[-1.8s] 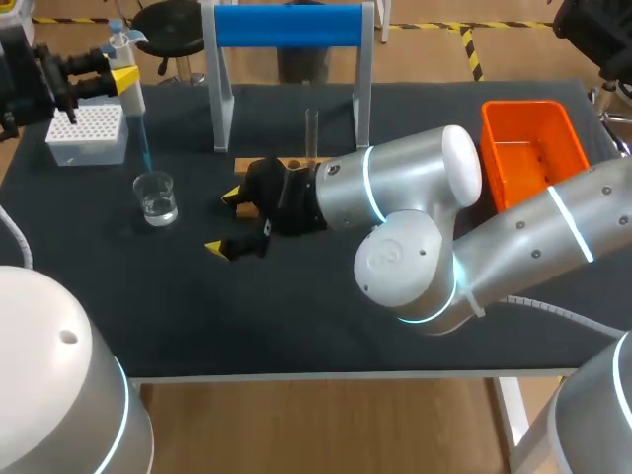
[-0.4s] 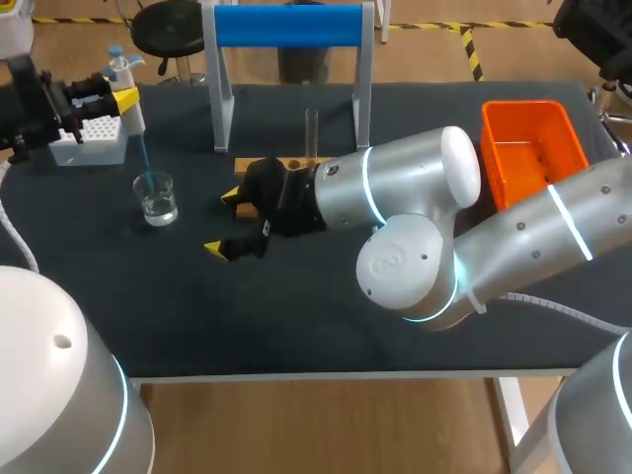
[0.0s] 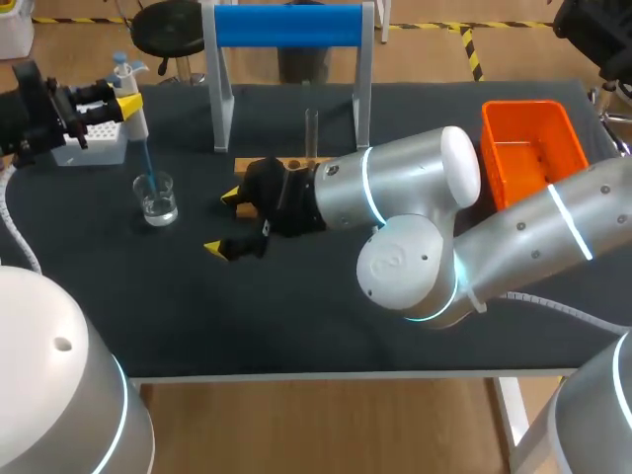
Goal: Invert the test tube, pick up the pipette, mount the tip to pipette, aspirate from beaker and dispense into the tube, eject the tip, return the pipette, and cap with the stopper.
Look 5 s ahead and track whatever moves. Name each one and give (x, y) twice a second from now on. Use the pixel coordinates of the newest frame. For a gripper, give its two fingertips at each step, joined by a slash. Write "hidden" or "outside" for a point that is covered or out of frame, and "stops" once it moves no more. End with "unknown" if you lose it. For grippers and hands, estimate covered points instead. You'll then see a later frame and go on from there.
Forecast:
white pipette with blue tip: (133, 116) (134, 119) (136, 123) (138, 126) stops
robot's left gripper: (135, 86)/(140, 95) (135, 92)/(141, 101) (138, 96)/(144, 105) stops
robot's right gripper: (206, 248)/(220, 205) (205, 248)/(220, 206) (205, 248)/(220, 206) (205, 248)/(220, 206) (205, 248)/(219, 206) (205, 248)/(219, 206) (205, 248)/(219, 206) (205, 248)/(219, 206) (200, 242)/(212, 195) (209, 214)/(215, 164) (223, 162)/(221, 141)

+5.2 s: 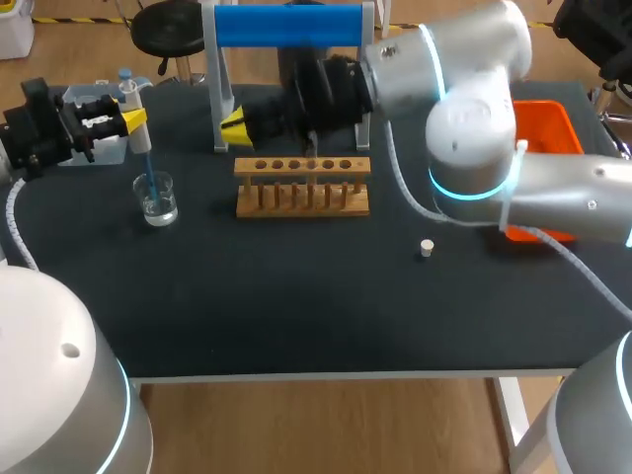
robot's right gripper: (219, 139)/(218, 133) (190, 103)/(190, 103) (172, 83)/(172, 83) (148, 73)/(148, 73) (127, 68)/(127, 68) (116, 65)/(116, 65) (109, 68)/(109, 68) (108, 70)/(108, 70) (108, 75)/(108, 75) (110, 84)/(110, 84) (106, 77)/(106, 77)

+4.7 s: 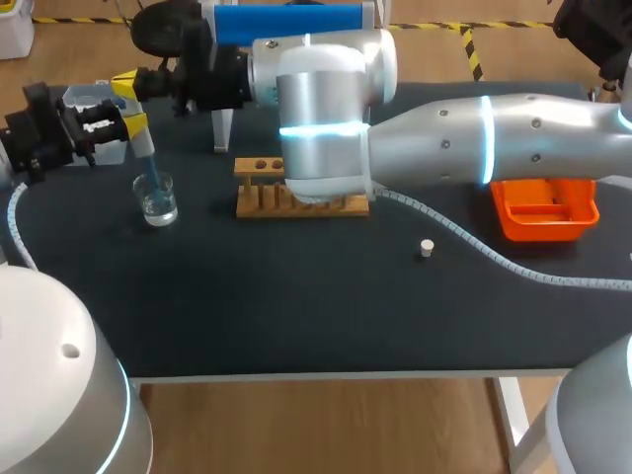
robot's right gripper: (110, 88)/(110, 88) (103, 59)/(104, 58) (142, 60)/(146, 24) (238, 94)/(238, 46) (325, 115)/(322, 70) (353, 141)/(347, 98) (340, 154)/(335, 114) (321, 152)/(318, 117) (304, 150)/(304, 115) (298, 159)/(298, 123) (296, 163)/(297, 126)

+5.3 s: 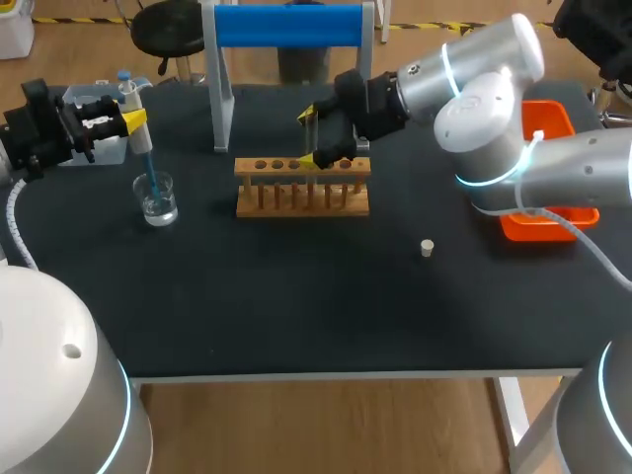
white pipette with blue tip: (138, 128) (138, 128) (138, 128) (139, 128) (139, 127) (137, 91) (168, 45) (187, 35) (205, 24) (227, 15) (259, 9)
robot's left gripper: (138, 101)/(144, 110) (138, 101)/(144, 110) (138, 101)/(144, 110) (138, 101)/(144, 110) (140, 99)/(145, 108) (139, 62)/(145, 72) (173, 13)/(179, 25) outside/(205, 7) outside/(214, 4) outside outside

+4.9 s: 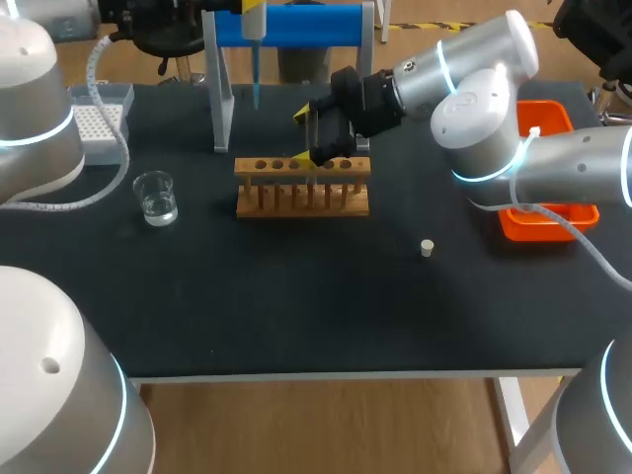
white pipette with blue tip: (254, 10) (281, 6) (300, 3) (311, 0) stops

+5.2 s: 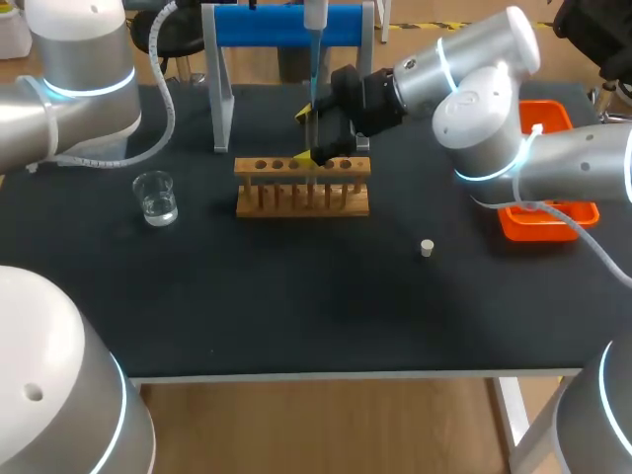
white pipette with blue tip: (316, 1) (315, 4) (314, 6) (314, 7) (312, 3) (312, 5) (311, 10) stops

